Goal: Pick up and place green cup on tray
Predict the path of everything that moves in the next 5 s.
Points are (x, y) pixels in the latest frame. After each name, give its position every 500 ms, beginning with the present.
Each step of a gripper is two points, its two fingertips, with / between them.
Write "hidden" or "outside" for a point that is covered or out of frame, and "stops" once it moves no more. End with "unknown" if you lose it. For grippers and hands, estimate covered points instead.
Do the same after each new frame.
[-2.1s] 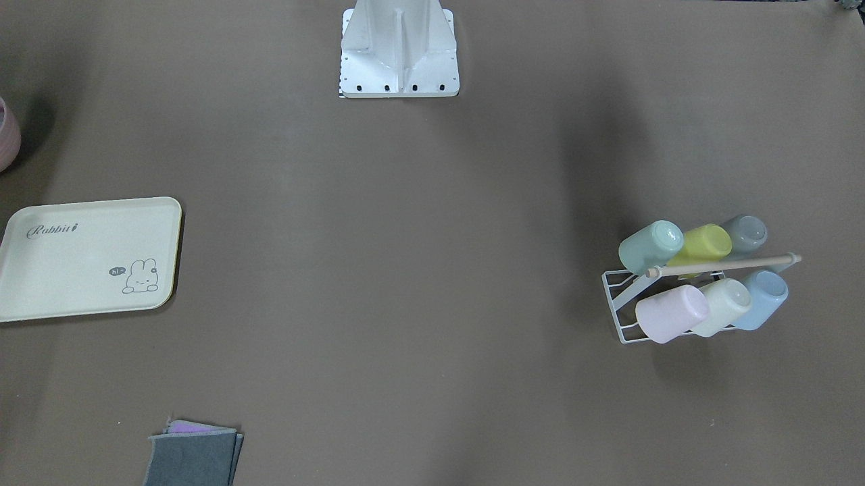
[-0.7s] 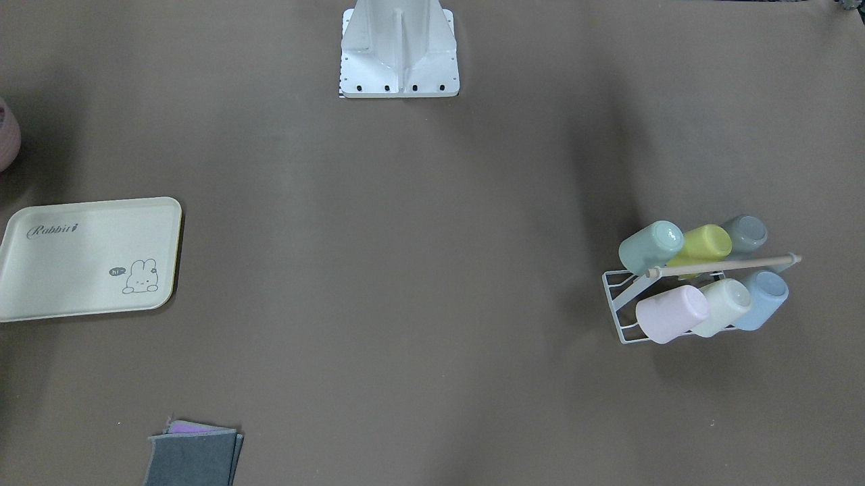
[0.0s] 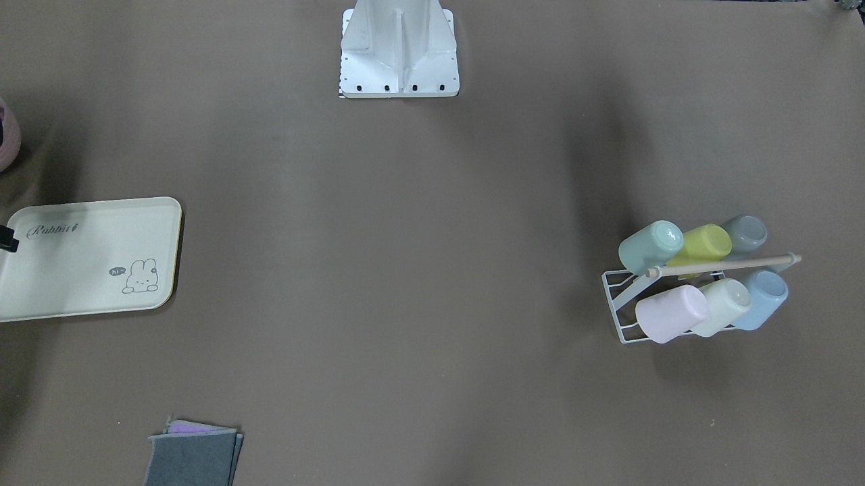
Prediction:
robot's left gripper: outside outside outside outside/(821, 91) (810, 96)/(741, 72) (732, 126)/(683, 96) (698, 135)/(675, 106) (690, 149)/(690, 124) (644, 175)/(664, 153) (642, 196)/(668, 173) (643, 212)/(672, 188)
robot's right gripper: (16, 244)/outside (17, 248)/outside (22, 258)/outside (20, 258)/outside (11, 257)/outside (7, 255)/outside (3, 257)/outside (3, 257)/outside (3, 256)/outside outside outside

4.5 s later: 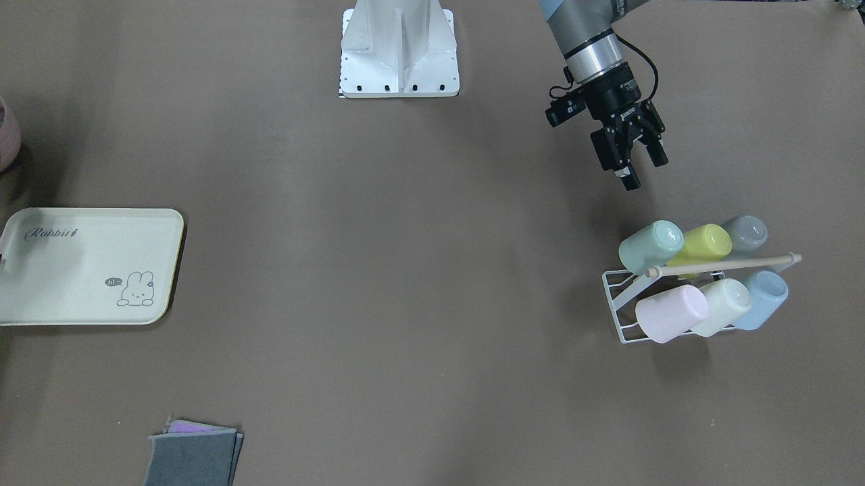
white rabbit tray: (86, 266) (94, 266) (102, 267) (110, 267) (111, 266) (114, 265) (122, 264) (129, 263) (172, 262) (214, 260) (246, 259)
robot's left gripper: (642, 197)/(669, 174) (643, 212)/(672, 188) (625, 221)/(657, 197) (621, 228)/(653, 204) (623, 230)/(655, 206) (619, 230)/(651, 207) (616, 232)/(648, 208) (614, 236)/(647, 213) (614, 235)/(648, 214) (626, 239)/(660, 217) (632, 242)/(665, 220)
robot's right gripper: outside outside (4, 249)/(2, 249) (13, 243)/(11, 243) (12, 240)/(10, 241) (11, 239)/(10, 239) (13, 239)/(11, 239) (35, 239)/(33, 240) (85, 244)/(83, 244) (126, 248)/(124, 248) (160, 252)/(157, 253)

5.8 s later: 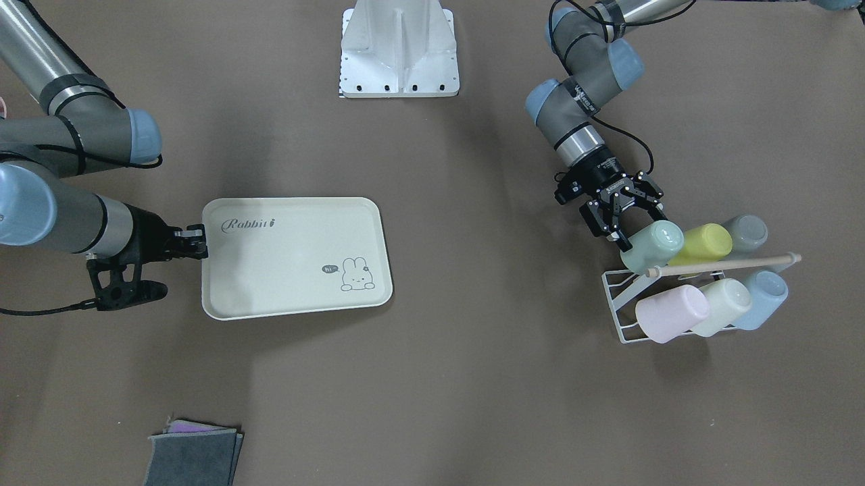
white rabbit tray: (296, 258) (343, 252) (390, 247) (424, 239) (437, 238) stops
green cup: (651, 247) (651, 247) (652, 247) (659, 257) (658, 259) (652, 257) (651, 257) (653, 257) (657, 257) (662, 257) (672, 252)
robot's left gripper: (631, 250)/(664, 228) (629, 250)/(664, 227) (633, 249)/(664, 230) (652, 243)/(658, 239) (652, 242)/(658, 238) (634, 249)/(668, 229) (629, 254)/(667, 233) (635, 257)/(672, 235) (647, 260)/(676, 242) (650, 259)/(678, 242) (661, 252)/(692, 235)
robot's right gripper: (233, 245)/(230, 245) (281, 238)/(278, 239) (317, 233)/(315, 233) (354, 225)/(351, 226) (355, 229)/(341, 231) (294, 241)/(247, 252) (172, 243)/(124, 250) (83, 243)/(35, 247) (21, 211)/outside outside outside

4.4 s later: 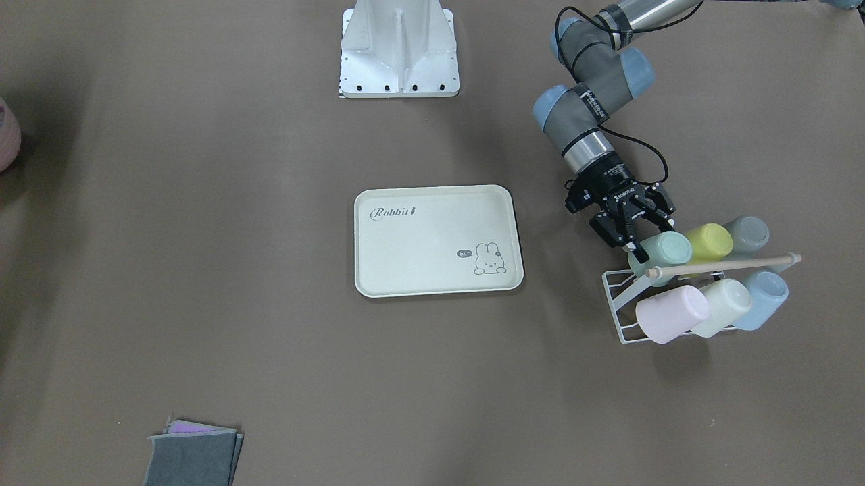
green cup: (660, 258) (669, 253) (673, 245) (673, 235) (627, 233) (552, 236) (477, 239) (437, 235) (429, 226) (421, 216) (422, 219)
robot's left gripper: (649, 259)/(676, 243) (659, 253)/(689, 236) (676, 243)/(710, 228) (679, 220)/(713, 217) (632, 228)/(641, 237) (555, 248)/(537, 240) (490, 253)/(469, 233) (445, 240)/(425, 215) (434, 222)/(416, 196) (436, 229)/(418, 203) (435, 232)/(417, 207)

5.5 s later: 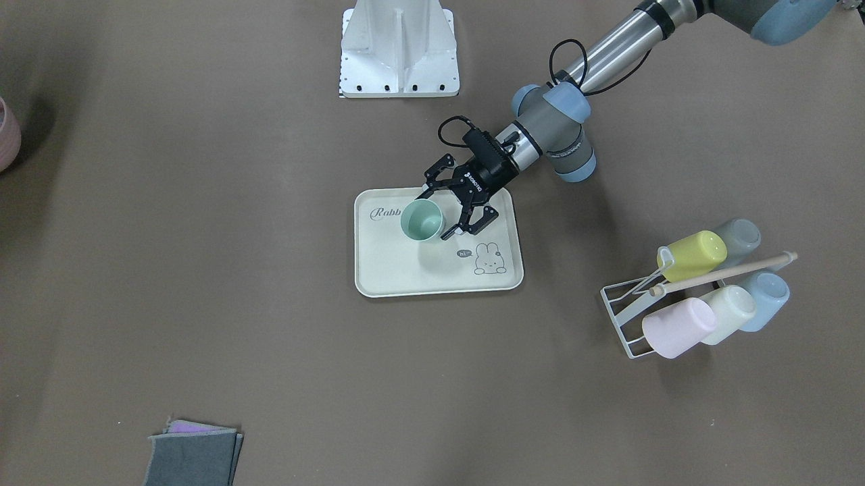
robot's left gripper: (441, 236)/(417, 204) (444, 236)/(418, 203) (444, 224)/(417, 186) (443, 217)/(409, 178) (509, 272)/(459, 239) (728, 342)/(651, 323) outside/(838, 302) outside outside outside outside

